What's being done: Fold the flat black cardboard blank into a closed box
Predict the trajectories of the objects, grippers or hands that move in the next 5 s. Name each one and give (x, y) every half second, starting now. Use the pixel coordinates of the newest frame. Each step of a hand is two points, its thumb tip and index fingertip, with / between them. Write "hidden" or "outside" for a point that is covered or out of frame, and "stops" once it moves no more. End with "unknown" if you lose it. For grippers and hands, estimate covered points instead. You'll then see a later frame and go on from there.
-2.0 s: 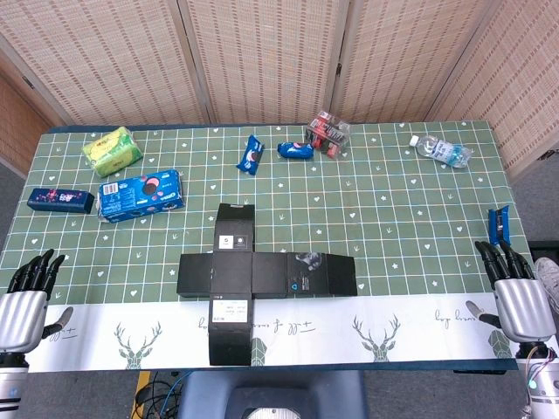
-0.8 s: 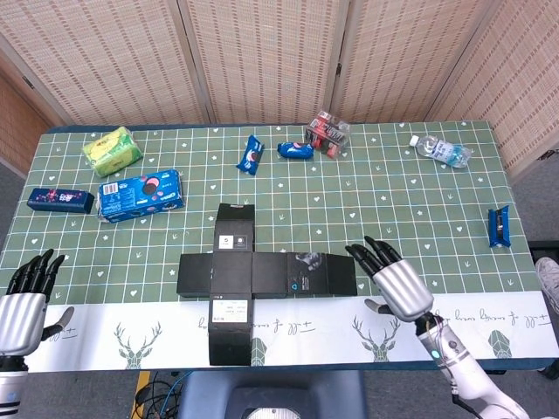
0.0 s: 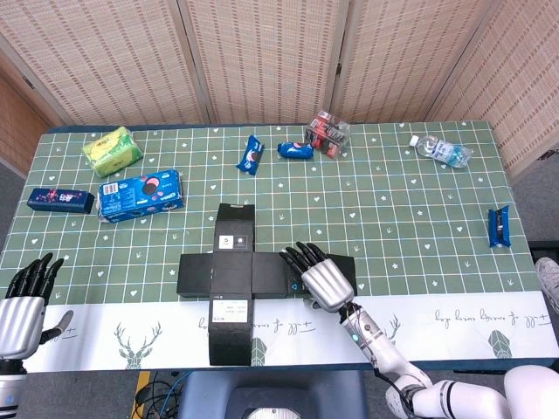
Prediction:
black cardboard box blank: (252, 278) (252, 278) (223, 272) (263, 281) (292, 278) (306, 301) (271, 283) (266, 275) stops
left robot hand: (72, 312)/(63, 259) (72, 312)/(62, 260) (68, 312)/(59, 261) (68, 313)/(59, 262) (75, 313)/(67, 262) (79, 314)/(73, 263) (82, 314)/(75, 263) (79, 311)/(73, 260) (87, 301)/(85, 249) (112, 291)/(116, 240) (142, 282)/(156, 232)
right robot hand: (305, 300)/(280, 253) (295, 292)/(270, 249) (269, 272)/(258, 252) (281, 234)/(264, 224) (313, 242)/(296, 229) (314, 259)/(300, 251) (304, 267)/(295, 249) (294, 262)/(295, 214) (333, 257)/(335, 207) (370, 273)/(371, 224) (368, 290)/(358, 239)

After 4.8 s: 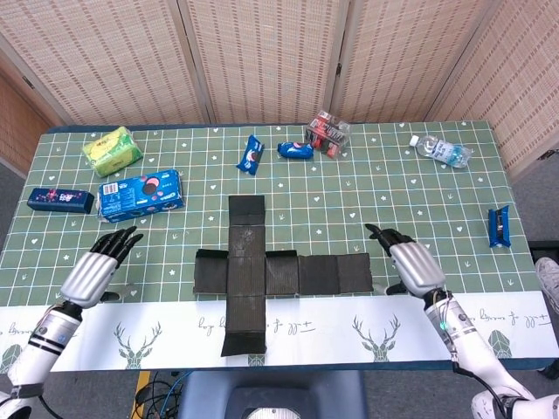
left robot hand: (134, 287)/(142, 235) (155, 275)/(176, 229) (175, 272)/(194, 234) (191, 270)/(210, 240) (193, 275)/(210, 247) (192, 278)/(210, 252) (164, 264)/(184, 228) (171, 268)/(194, 236) (176, 271)/(200, 241) (178, 273)/(202, 241) (181, 276)/(204, 242)
right robot hand: (373, 285)/(369, 237) (361, 298)/(341, 243) (361, 295)/(341, 244) (362, 292)/(340, 246) (364, 290)/(342, 244) (361, 283)/(337, 233) (371, 268)/(352, 212) (372, 265)/(356, 214) (369, 262)/(355, 214) (365, 259)/(349, 213) (362, 258)/(344, 212)

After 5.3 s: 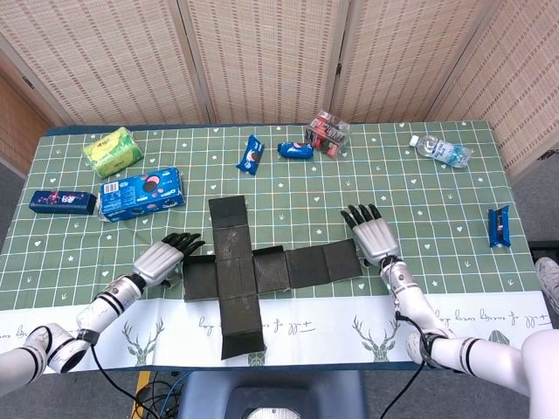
left robot hand: (182, 277)/(205, 243) (191, 279)/(215, 243) (194, 278)/(218, 242) (177, 273)/(198, 233) (164, 267)/(183, 226) (160, 266)/(178, 227) (156, 268)/(175, 229) (154, 270)/(172, 231) stops
right robot hand: (359, 258)/(341, 212) (347, 261)/(328, 213) (341, 260)/(321, 212) (354, 254)/(336, 202) (350, 260)/(333, 204) (332, 275)/(311, 221) (315, 283)/(293, 237) (309, 283)/(289, 239) (305, 284)/(285, 243) stops

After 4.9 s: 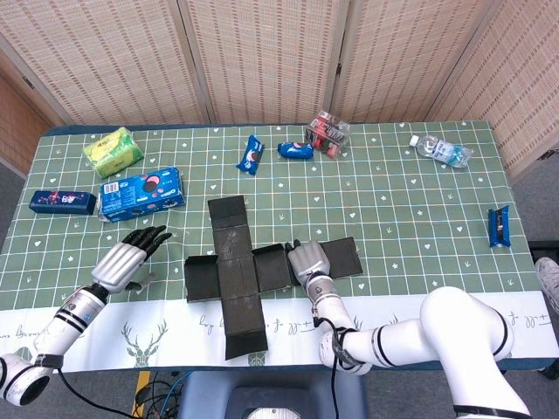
left robot hand: (154, 274)/(171, 235) (151, 274)/(168, 235) (148, 275)/(164, 235) (146, 275)/(164, 234) (154, 272)/(172, 237) (177, 283)/(200, 241) (192, 283)/(213, 240) (201, 287)/(220, 236) (209, 291)/(225, 234) (219, 296)/(229, 239) (226, 302)/(237, 248)
right robot hand: (303, 284)/(286, 244) (300, 283)/(285, 243) (298, 282)/(284, 244) (296, 280)/(283, 240) (301, 278)/(286, 237) (305, 277)/(289, 237) (305, 278)/(290, 237) (300, 277)/(284, 237) (287, 273)/(268, 240) (272, 270)/(253, 246) (266, 273)/(247, 252)

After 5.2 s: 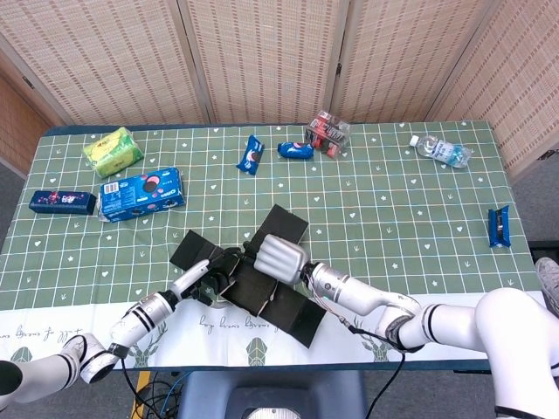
black cardboard box blank: (253, 276) (253, 278) (256, 271) (254, 270) (251, 273) (241, 263) (229, 246) (222, 233) (223, 228) (222, 236) (223, 241)
left robot hand: (229, 304)/(240, 251) (233, 304)/(242, 251) (236, 305)/(239, 253) (235, 305)/(237, 257) (232, 303)/(234, 256) (221, 294)/(217, 248) (206, 279)/(199, 233) (198, 267)/(190, 220) (198, 264)/(189, 216) (202, 270)/(193, 223) (205, 275)/(197, 229)
right robot hand: (264, 274)/(245, 254) (261, 275)/(242, 258) (260, 274)/(242, 255) (264, 274)/(244, 253) (278, 276)/(252, 245) (303, 266)/(280, 221) (322, 274)/(312, 223) (330, 288)/(326, 240) (307, 292)/(316, 255) (287, 283)/(284, 230) (281, 276)/(272, 227)

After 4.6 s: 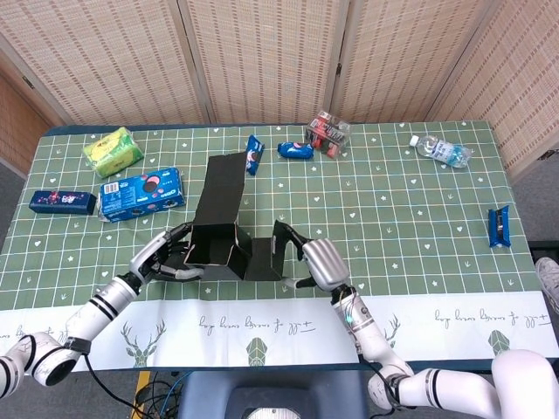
black cardboard box blank: (222, 237) (224, 241) (226, 244) (227, 244) (229, 246) (230, 251) (230, 259) (233, 264) stops
left robot hand: (203, 271)/(194, 225) (206, 276)/(197, 230) (209, 279)/(200, 233) (212, 279)/(202, 233) (214, 280)/(206, 234) (216, 284)/(211, 238) (219, 293)/(217, 247) (222, 302)/(221, 256) (223, 306)/(224, 259) stops
right robot hand: (283, 280)/(277, 223) (280, 275)/(271, 227) (278, 271)/(268, 230) (279, 272)/(275, 228) (277, 270)/(276, 223) (270, 270)/(260, 225) (264, 279)/(241, 241) (256, 288)/(233, 258) (252, 295)/(235, 273) (250, 298)/(238, 283) (249, 300)/(239, 287)

